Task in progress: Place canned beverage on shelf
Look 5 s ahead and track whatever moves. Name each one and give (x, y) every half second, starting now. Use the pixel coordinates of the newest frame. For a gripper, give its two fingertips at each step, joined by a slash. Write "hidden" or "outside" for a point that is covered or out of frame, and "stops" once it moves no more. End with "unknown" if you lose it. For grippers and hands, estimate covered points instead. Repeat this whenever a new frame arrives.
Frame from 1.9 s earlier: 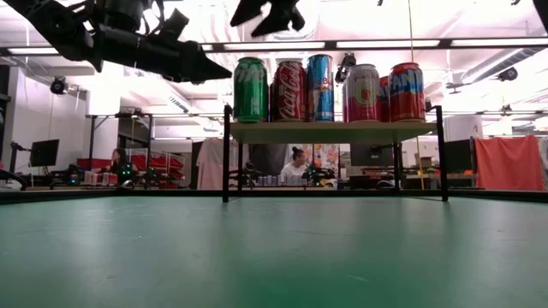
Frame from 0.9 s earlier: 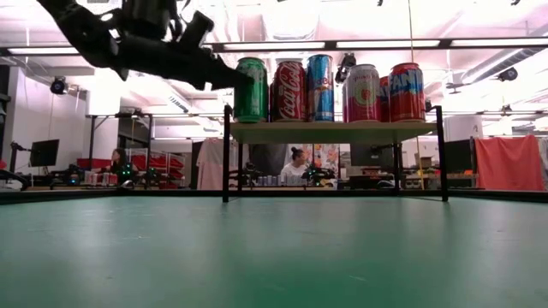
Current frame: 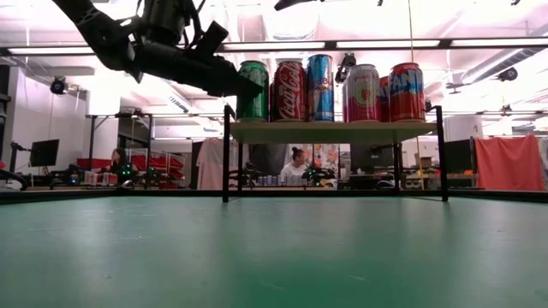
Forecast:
robot's left gripper: (261, 88)/(261, 88) (251, 54)/(251, 54) (212, 14)/(212, 14) (197, 4)/(197, 4) stops
robot's right gripper: outside/(275, 9) (261, 6)/(275, 19) (276, 31)/(277, 31) (282, 55)/(282, 55) (284, 63)/(284, 63) (284, 64)/(284, 64) (279, 62)/(279, 62) (279, 61)/(279, 61) (277, 59)/(277, 59) (303, 53)/(303, 53) (300, 61)/(300, 61)

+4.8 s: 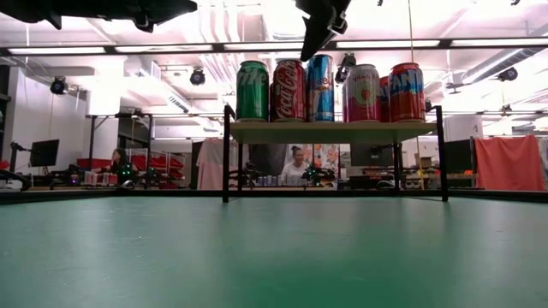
robot's right gripper: (304, 61)/(304, 61) (298, 59)/(298, 59) (298, 67)/(298, 67) (299, 65)/(299, 65) (328, 43)/(328, 43) (340, 65)/(340, 65) (338, 77)/(338, 77) (341, 81)/(341, 81) (341, 81)/(341, 81) (343, 68)/(343, 68) (348, 69)/(348, 69)

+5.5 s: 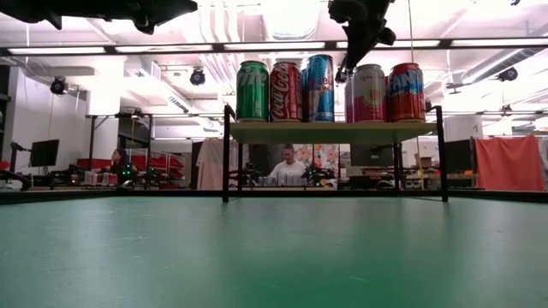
robot's left gripper: (197, 7)/(197, 7) (197, 7)/(197, 7) (179, 4)/(179, 4) (140, 14)/(140, 14) (131, 34)/(131, 34) (135, 56)/(135, 56) (140, 69)/(140, 69) (140, 73)/(140, 73) (141, 76)/(141, 76) stops
robot's right gripper: (350, 69)/(350, 69) (321, 23)/(321, 23) (335, 3)/(335, 3) (370, 14)/(370, 14) (387, 18)/(387, 18) (414, 2)/(414, 2) (435, 16)/(435, 16) (432, 46)/(432, 46) (426, 96)/(426, 96) (422, 99)/(422, 99) (422, 99)/(422, 99)

